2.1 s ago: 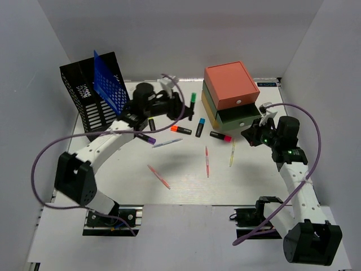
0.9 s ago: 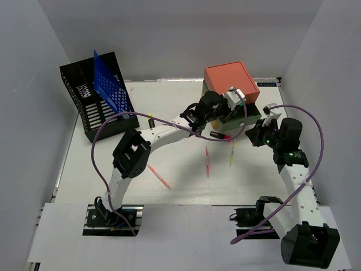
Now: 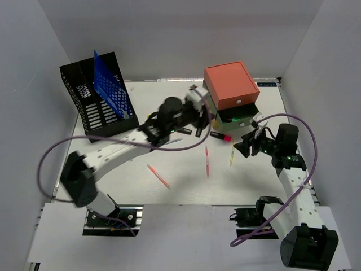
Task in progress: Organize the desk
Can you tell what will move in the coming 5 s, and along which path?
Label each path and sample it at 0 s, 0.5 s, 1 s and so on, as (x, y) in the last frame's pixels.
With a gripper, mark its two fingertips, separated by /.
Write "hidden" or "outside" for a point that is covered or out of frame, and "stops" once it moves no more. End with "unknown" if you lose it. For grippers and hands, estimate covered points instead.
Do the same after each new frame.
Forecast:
pink-capped highlighter: (221, 137) hidden (221, 137) (221, 137) (221, 137) (221, 137) (221, 137) (222, 142) (220, 144) (216, 143) (212, 127)
thin pink pen: (207, 161) (207, 161) (207, 161) (207, 161) (207, 161) (207, 161) (207, 161) (207, 161) (207, 161) (205, 162) (199, 162)
robot's left gripper: (205, 107)/(214, 115) (151, 125)/(167, 130) (125, 128)/(144, 131) stops
robot's right gripper: (233, 144)/(241, 137) (214, 152)/(217, 142) (201, 137)/(206, 124) (207, 138)/(211, 128) (210, 136)/(212, 127) (214, 138)/(216, 130) (215, 141)/(217, 135) (214, 146)/(216, 140) (215, 147)/(216, 142) (205, 147)/(207, 144) (199, 126)/(201, 121)

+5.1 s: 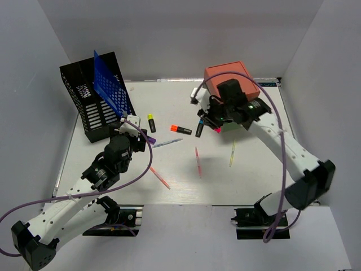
thin pink pen: (198, 163) (194, 163) stops
robot's left gripper: (123, 129)/(141, 133) (123, 130)/(142, 133) (124, 130)/(142, 134) (125, 130)/(143, 134) (127, 130)/(144, 135) (146, 135)/(148, 136) (147, 141)/(160, 137) (143, 134)/(151, 128) (141, 138)/(150, 131) (141, 142)/(148, 136) (141, 140)/(147, 135)
robot's right gripper: (204, 122)/(206, 118) (226, 115)/(230, 111) (224, 105)/(227, 101) (226, 115)/(228, 110) (226, 119)/(231, 108) (218, 123)/(218, 123) (216, 134)/(220, 130) (228, 127)/(230, 125) (233, 126)/(235, 124) (236, 125)/(239, 123) (237, 124)/(240, 122)

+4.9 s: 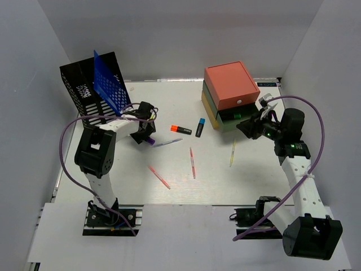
purple-capped highlighter: (146, 138) (144, 139) (151, 129) (180, 119) (219, 110) (239, 107) hidden (233, 119) hidden hidden hidden
robot's left gripper: (141, 141)/(148, 135) (141, 140)/(145, 137) (142, 141)/(146, 138) (180, 119)/(183, 121) (223, 104)/(226, 108) (240, 104)/(243, 109) (238, 102)/(245, 110) (213, 105)/(213, 105) (151, 134)/(165, 142) (129, 128)/(146, 133) (126, 128)/(143, 132)
robot's right gripper: (237, 124)/(240, 123) (238, 124)/(241, 122) (238, 125)/(241, 123) (246, 122)/(246, 122) (255, 120)/(255, 120) (257, 121)/(257, 121) (251, 124)/(256, 122) (242, 128)/(246, 124) (199, 143)/(198, 128) (203, 141)/(196, 131) (201, 137)/(193, 129)

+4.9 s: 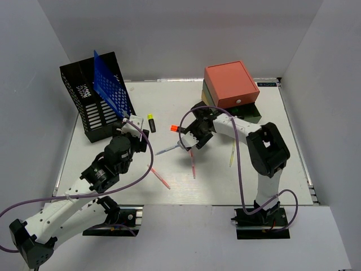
robot's left gripper: (126, 128)/(143, 132) (126, 128)/(144, 133) (126, 128)/(143, 133) (126, 129)/(143, 134) (126, 129)/(143, 133) (123, 129)/(141, 133) (124, 128)/(141, 133) (125, 129)/(143, 133) (131, 130)/(143, 134) (163, 124)/(174, 128) (168, 117)/(169, 117)
robot's right gripper: (201, 138)/(194, 129) (201, 134)/(193, 127) (203, 133)/(195, 128) (205, 133)/(199, 130) (202, 136)/(198, 134) (194, 143)/(191, 139) (211, 122)/(211, 117) (226, 114)/(227, 108) (230, 108)/(231, 106) (212, 130)/(221, 123) (222, 126)/(222, 126)

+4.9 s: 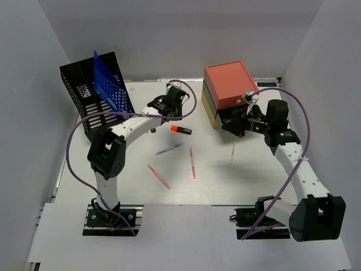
yellow-capped highlighter: (152, 123) (152, 123) (152, 123) (152, 123) (154, 125) (182, 102) (203, 107) (223, 114) (234, 119) hidden hidden
robot's left gripper: (171, 115)/(176, 115) (155, 116)/(164, 115) (145, 121)/(154, 120) (149, 123)/(153, 123) (151, 124)/(155, 124) (181, 100)/(185, 103) (223, 108)/(225, 111) (236, 106)/(238, 110) (237, 104)/(241, 110) (177, 110)/(185, 115) (135, 125)/(150, 129)
robot's right gripper: (222, 126)/(222, 126) (223, 125)/(223, 125) (223, 125)/(223, 125) (223, 126)/(223, 126) (223, 126)/(224, 126) (235, 119)/(235, 119) (254, 114)/(254, 114) (252, 116)/(252, 116) (242, 123)/(246, 120) (223, 139)/(224, 137) (185, 127)/(190, 114)

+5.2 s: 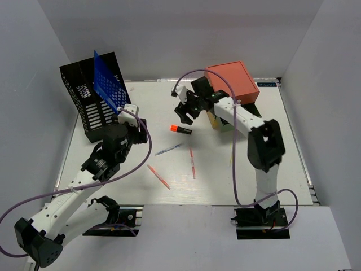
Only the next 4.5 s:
orange-capped highlighter: (181, 130) (181, 130) (181, 130) (184, 130) (196, 109) hidden hidden hidden hidden hidden
robot's right gripper: (181, 122)/(188, 110) (183, 133)/(190, 122) (182, 134)/(186, 126) (184, 135)/(186, 131) (199, 112)/(201, 107) (235, 110)/(236, 105) (237, 114)/(237, 109) (236, 112)/(237, 108) (237, 127)/(237, 127) (254, 127)/(254, 127)

